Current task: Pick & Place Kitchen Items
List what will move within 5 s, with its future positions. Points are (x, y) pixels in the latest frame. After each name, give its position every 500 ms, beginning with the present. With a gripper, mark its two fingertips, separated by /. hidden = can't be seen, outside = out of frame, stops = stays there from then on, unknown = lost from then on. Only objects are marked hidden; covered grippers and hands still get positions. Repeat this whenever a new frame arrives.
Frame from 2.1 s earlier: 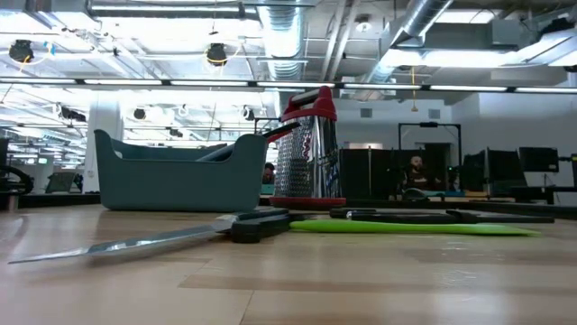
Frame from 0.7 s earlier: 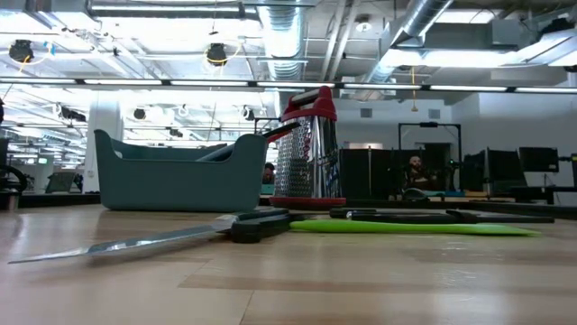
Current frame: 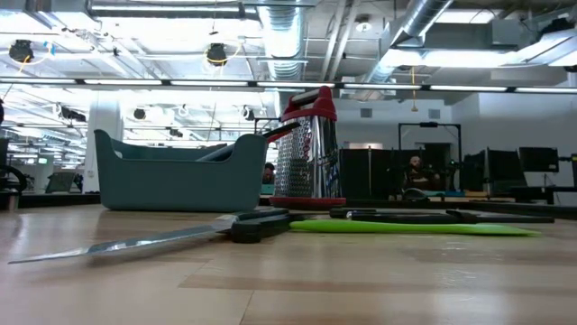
green silicone spatula: (415, 228) (415, 228) (415, 228) (415, 228) (415, 228) (415, 228) (415, 228) (415, 228) (416, 223) (410, 209) (389, 145)
large chef's knife: (162, 237) (162, 237) (162, 237) (162, 237) (162, 237) (162, 237) (162, 237) (162, 237) (167, 239) (185, 241) (216, 243)
robot's right gripper: outside outside outside outside outside/(352, 4) (388, 102)/(380, 121) (494, 198)/(445, 190) (532, 238)/(470, 216) (520, 253)/(486, 242) (498, 242)/(490, 239) (471, 170)/(468, 171)

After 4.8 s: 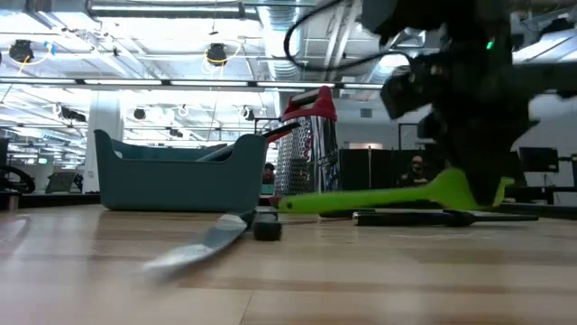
green silicone spatula: (399, 194) (374, 72) hidden hidden hidden hidden hidden hidden hidden hidden hidden
large chef's knife: (206, 243) (231, 244) stops
robot's right gripper: (479, 205)/(475, 204) (440, 94)/(438, 97) outside outside outside outside outside outside outside outside outside

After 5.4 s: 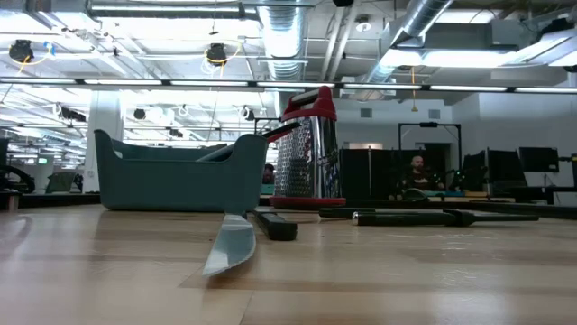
black honing steel: (444, 218) (444, 218) (444, 218) (444, 218) (444, 218) (448, 219) (427, 194) (386, 154) hidden hidden hidden
robot's right gripper: outside outside outside (381, 74)/(381, 95) (409, 156)/(397, 159) (428, 241)/(411, 227) (405, 227)/(401, 224) (319, 42)/(319, 51) outside outside outside

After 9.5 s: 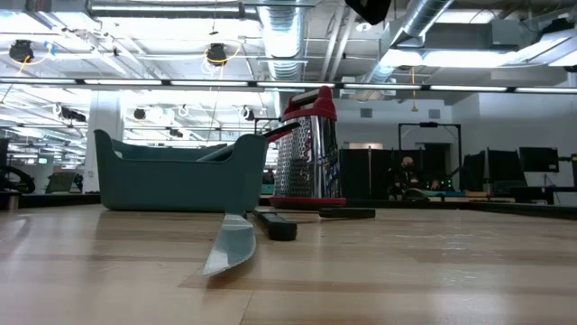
robot's right gripper: outside outside outside outside outside outside outside/(325, 3) stops

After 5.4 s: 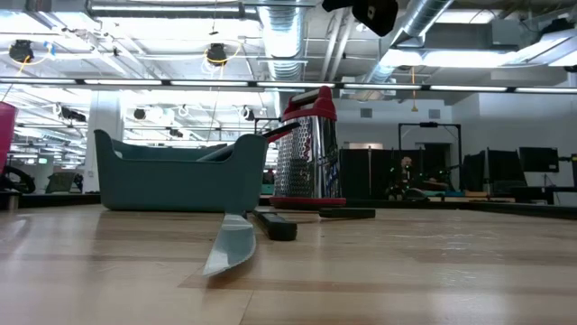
pink plastic tub: (5, 135) (5, 135) (14, 151) (23, 166) (31, 179) stops
robot's right gripper: outside/(323, 6) outside/(322, 7) outside/(322, 7) outside/(320, 4) outside outside outside outside outside outside outside

